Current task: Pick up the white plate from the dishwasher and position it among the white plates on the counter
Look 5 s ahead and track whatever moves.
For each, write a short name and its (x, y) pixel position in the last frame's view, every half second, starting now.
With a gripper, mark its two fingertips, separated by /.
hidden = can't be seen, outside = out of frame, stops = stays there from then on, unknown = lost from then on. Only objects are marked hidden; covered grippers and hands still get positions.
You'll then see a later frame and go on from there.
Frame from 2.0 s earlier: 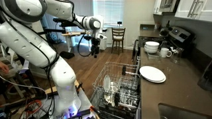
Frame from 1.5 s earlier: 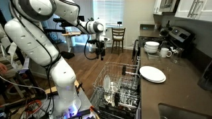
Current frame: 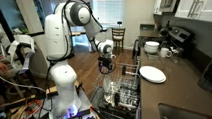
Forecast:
gripper: (108, 73)/(101, 71) (109, 76)/(102, 74) (110, 76)/(103, 74) (111, 76)/(104, 75) (110, 78)/(106, 77) (109, 78)/(106, 78) (109, 78)/(106, 78) (110, 78)/(107, 77) (110, 77)/(107, 77) (107, 77)/(107, 77) (106, 76)/(105, 76)

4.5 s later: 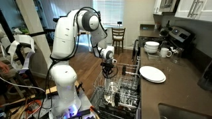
gripper: (107, 77)/(106, 77) (106, 76)/(105, 76) (106, 71)/(105, 71) (107, 64)/(106, 64) (108, 65)/(104, 64) (111, 68)/(103, 67) (113, 73)/(105, 72) (112, 76)/(105, 75) (111, 77)/(106, 76) (112, 78)/(106, 77) (110, 79)/(108, 78)

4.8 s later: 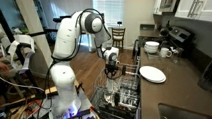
gripper: (111, 78)/(107, 77) (109, 78)/(109, 78) (109, 78)/(109, 77) (109, 74)/(109, 73) (107, 70)/(107, 70) (106, 67)/(106, 67) (108, 68)/(106, 68) (110, 72)/(105, 70) (112, 74)/(105, 72) (110, 75)/(106, 74) (110, 76)/(106, 75)

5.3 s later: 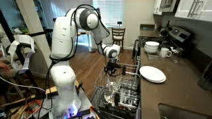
small white plate: (109, 84) (109, 84) (109, 84) (109, 84) (109, 83) (109, 82) (109, 81) (109, 79) (110, 77) (111, 76) (113, 75)
gripper: (110, 76)/(106, 76) (110, 77)/(106, 77) (108, 78)/(108, 78) (108, 78)/(107, 77) (108, 77)/(108, 76) (109, 75)/(108, 75) (109, 73)/(108, 73) (109, 71)/(109, 71) (109, 69)/(108, 69) (109, 69)/(109, 69) (111, 69)/(110, 69)

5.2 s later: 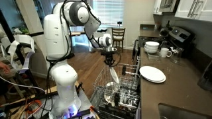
small white plate: (114, 75) (115, 75) (115, 75) (116, 75) (116, 76) (118, 75) (120, 74) (121, 70) (122, 69) stops
gripper: (111, 69)/(110, 69) (112, 68)/(111, 68) (112, 68)/(111, 69) (112, 69)/(111, 69) (112, 69)/(112, 69) (113, 70)/(113, 70) (114, 68)/(114, 69) (115, 66)/(114, 66) (115, 64)/(115, 64) stops

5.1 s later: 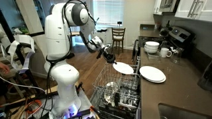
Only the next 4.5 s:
small white plate: (123, 68) (128, 67) (132, 66) (136, 65) (137, 67) (139, 69) (142, 69) (146, 70) (150, 71) (152, 71)
gripper: (117, 64)/(116, 64) (118, 61)/(118, 62) (124, 59)/(123, 59) (129, 61)/(128, 62) (130, 63)/(129, 63) (130, 64)/(130, 65) (134, 64)/(133, 65) (138, 65)/(138, 65) (141, 66)/(141, 66) (143, 66)/(143, 67)

